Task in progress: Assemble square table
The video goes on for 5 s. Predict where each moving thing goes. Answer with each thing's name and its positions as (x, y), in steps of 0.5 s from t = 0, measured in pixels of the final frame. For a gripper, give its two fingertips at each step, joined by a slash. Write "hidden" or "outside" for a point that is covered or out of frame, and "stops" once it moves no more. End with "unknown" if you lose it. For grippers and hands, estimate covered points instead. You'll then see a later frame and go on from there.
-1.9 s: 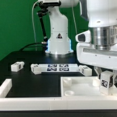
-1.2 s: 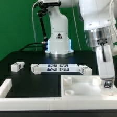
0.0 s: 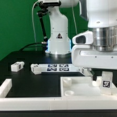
white square tabletop: (87, 88) (87, 88) (87, 88) (87, 87) (87, 88) (87, 88) (87, 88) (87, 88) (87, 88) (87, 86) (87, 85)
gripper: (96, 80)/outside (102, 81)/(111, 82) (103, 80)/(108, 84) (106, 80)/(106, 83) (106, 77)/(112, 84) (102, 77)/outside (96, 79)/outside (103, 79)/(112, 82) (105, 79)/(111, 82) (109, 80)/(111, 84) (110, 80)/(109, 84)

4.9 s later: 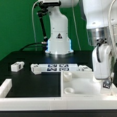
white table leg with tags: (107, 84) (106, 83) (105, 83) stops
white square tabletop: (87, 84) (87, 87) (86, 88) stops
gripper: (111, 80)/(110, 84) (110, 79)/(108, 85) (113, 67)/(112, 74) (113, 66)/(112, 74) (116, 59)/outside (112, 59)/outside (107, 63)/outside (103, 63)/outside (94, 66)/(110, 64) (94, 67)/(108, 64) (89, 69)/(103, 66)

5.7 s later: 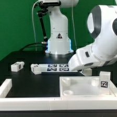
white table leg with tags: (85, 70) (85, 70) (84, 71) (84, 67) (84, 63) (84, 60) (74, 58) (73, 58) (74, 59) (73, 63) (71, 68)
gripper: (81, 70)/(94, 68) (79, 71)/(92, 70) (80, 71)/(90, 71) (81, 71)/(87, 71) (81, 65)/(88, 64) (80, 60)/(87, 59) (71, 56)/(80, 55) (65, 57)/(73, 57) (67, 58)/(77, 57) (69, 57)/(79, 56) (67, 67)/(76, 66)

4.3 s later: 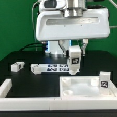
white table leg with tags: (74, 60) (71, 66) (71, 70) (67, 72) (66, 76) (71, 79) (71, 78) (69, 80) (68, 81) (67, 83) (67, 83)
gripper: (69, 57)/(79, 56) (66, 64)/(75, 64) (67, 67)/(76, 67) (60, 67)/(70, 67) (61, 72)/(71, 72) (66, 75)/(76, 76) (66, 73)/(76, 74) (64, 75)/(74, 76) (63, 79)/(73, 80) (58, 79)/(78, 80) (57, 79)/(78, 80)

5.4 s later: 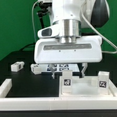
white table leg with tags: (103, 83) (103, 83) (103, 83) (104, 83) (104, 83) (105, 84) (105, 84) stops
white table leg with tags: (67, 83) (67, 83) (66, 83) (67, 83) (68, 83) (69, 84) stops
gripper: (58, 79)/(79, 78) (58, 80)/(76, 79) (63, 80)/(72, 80) (66, 79)/(71, 81) (68, 80)/(70, 83) (63, 82)/(80, 83) (59, 82)/(79, 82) (65, 82)/(73, 83) (68, 81)/(70, 84) (71, 81)/(71, 86) (63, 81)/(78, 85)

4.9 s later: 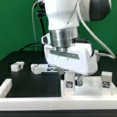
white table leg with tags: (106, 84) (106, 84) (106, 84) (106, 84) (106, 84) (106, 84) (106, 84) (106, 84) (106, 84) (105, 84) (103, 84)
white table leg with tags: (70, 84) (70, 84) (69, 84) (69, 84) (70, 84) (70, 84) (70, 84) (70, 84) (70, 84) (69, 84) (66, 84)
white square tabletop: (87, 88) (87, 88) (87, 88) (87, 88) (87, 88) (87, 88) (87, 88) (87, 88) (87, 88) (87, 88) (85, 88)
gripper: (64, 80)/(78, 85) (58, 82)/(79, 83) (64, 82)/(73, 83) (64, 82)/(73, 83) (64, 82)/(73, 83) (66, 81)/(73, 83) (68, 82)/(69, 84) (65, 81)/(77, 84) (60, 83)/(80, 83) (56, 85)/(77, 83) (63, 84)/(71, 84)

